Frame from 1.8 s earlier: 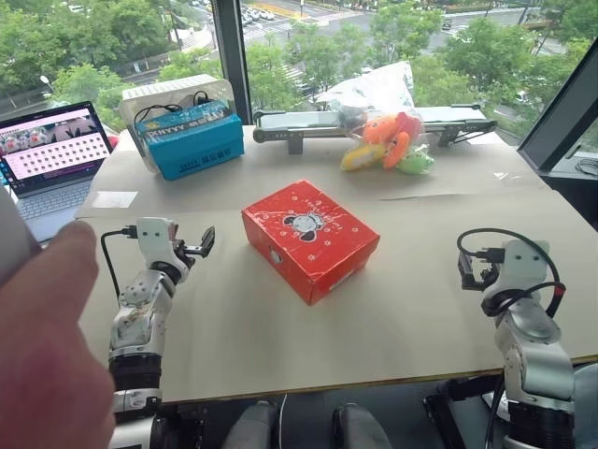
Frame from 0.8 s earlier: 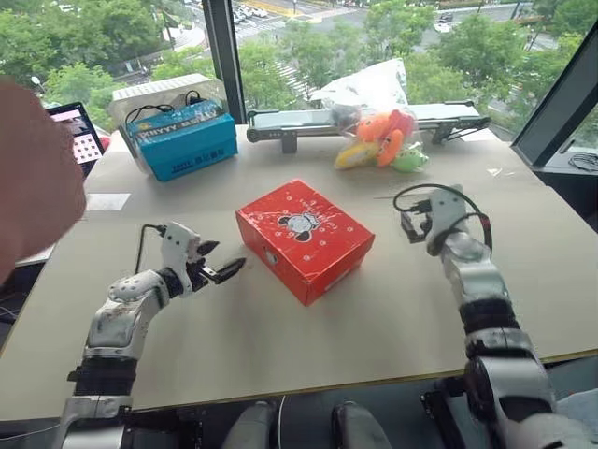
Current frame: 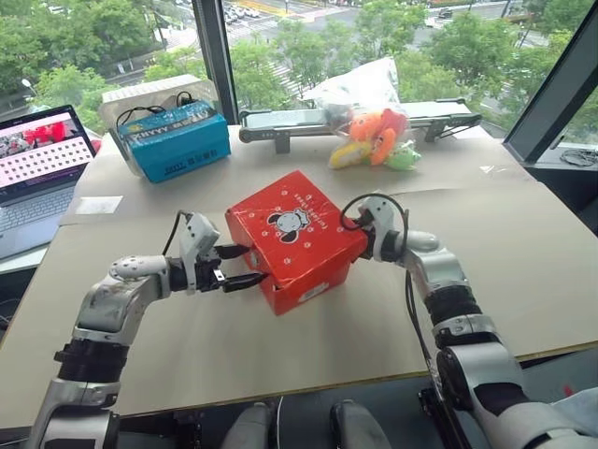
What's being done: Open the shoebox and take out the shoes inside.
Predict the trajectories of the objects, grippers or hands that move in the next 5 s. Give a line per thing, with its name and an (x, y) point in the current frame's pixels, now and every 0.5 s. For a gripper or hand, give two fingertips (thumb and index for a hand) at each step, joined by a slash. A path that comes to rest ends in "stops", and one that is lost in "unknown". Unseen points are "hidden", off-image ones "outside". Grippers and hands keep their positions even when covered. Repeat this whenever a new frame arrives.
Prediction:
red shoebox: (295, 242) (296, 240) (300, 239) (301, 234) (302, 230) (284, 233) (266, 240) (262, 251) (261, 258) stops
brown shoe: hidden hidden hidden hidden (311, 241) (300, 238) (297, 237) (298, 237) (302, 238) stops
left gripper: (250, 248)/(269, 275) (246, 235)/(255, 266) (244, 248)/(251, 278) (219, 238)/(234, 264) (189, 230)/(212, 253) (132, 247)/(153, 273) (123, 249)/(142, 278) (170, 240)/(188, 270) (210, 234)/(228, 264) (225, 228)/(243, 257) (227, 224)/(247, 252)
right gripper: (344, 239)/(355, 217) (344, 261)/(347, 227) (331, 272)/(344, 237) (338, 253)/(347, 216) (336, 239)/(343, 202) (270, 231)/(286, 201) (246, 229)/(269, 204) (277, 229)/(300, 206) (292, 232)/(310, 208) (288, 239)/(301, 215) (288, 241)/(300, 224)

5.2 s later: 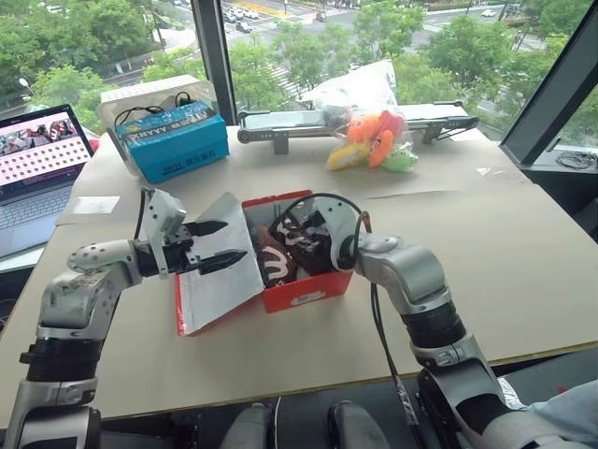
red shoebox: (263, 259) (267, 262) (303, 241) (311, 236) (311, 236) (311, 236) (313, 235) (318, 235) (314, 234) (306, 229) (306, 229)
brown shoe: (306, 240) (311, 231) (361, 184) (390, 188) (418, 206) (432, 221) (439, 225) (445, 227) (443, 226) (436, 224) (436, 224)
brown shoe: (278, 257) (284, 256) (313, 241) (320, 238) (320, 238) (320, 238) (323, 237) (328, 237) (324, 236) (315, 230) (316, 230)
left gripper: (228, 224)/(248, 252) (241, 221)/(260, 251) (246, 222)/(264, 250) stops
right gripper: (288, 241)/(299, 228) (311, 230)/(318, 220) (368, 182)/(374, 173) (398, 189)/(404, 181) (426, 212)/(431, 205) (444, 241)/(449, 220) (436, 230)/(445, 209) (349, 201)/(378, 191) (335, 241)/(362, 229) (326, 231)/(351, 220) (328, 223)/(353, 210)
hand on the left: outside outside outside outside (134, 124)/(61, 117) (164, 145)/(85, 134) (138, 42)/(75, 37) outside outside outside outside

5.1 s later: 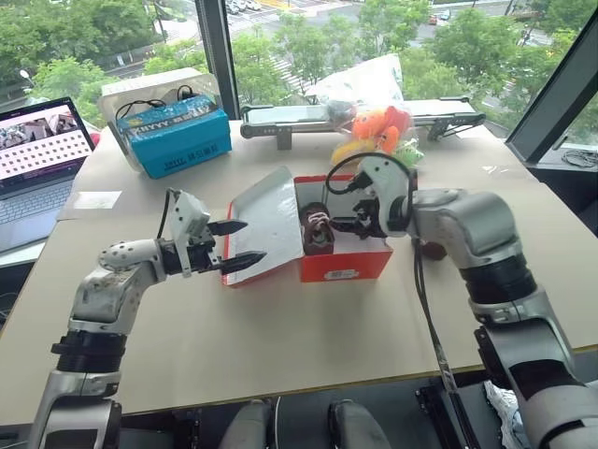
brown shoe: (317, 230) (316, 230) (315, 230) (318, 230) (323, 225) (361, 195) (478, 190) (491, 231) (480, 232) (469, 232) (473, 234)
right gripper: (328, 222)/(353, 209) (322, 229)/(344, 214) (316, 231)/(335, 215) (314, 234)/(327, 217) (324, 223)/(330, 213) (368, 194)/(374, 184) (475, 187)/(481, 179) (485, 229)/(491, 221) (476, 227)/(482, 219) (466, 225)/(472, 216) (454, 232)/(470, 219)

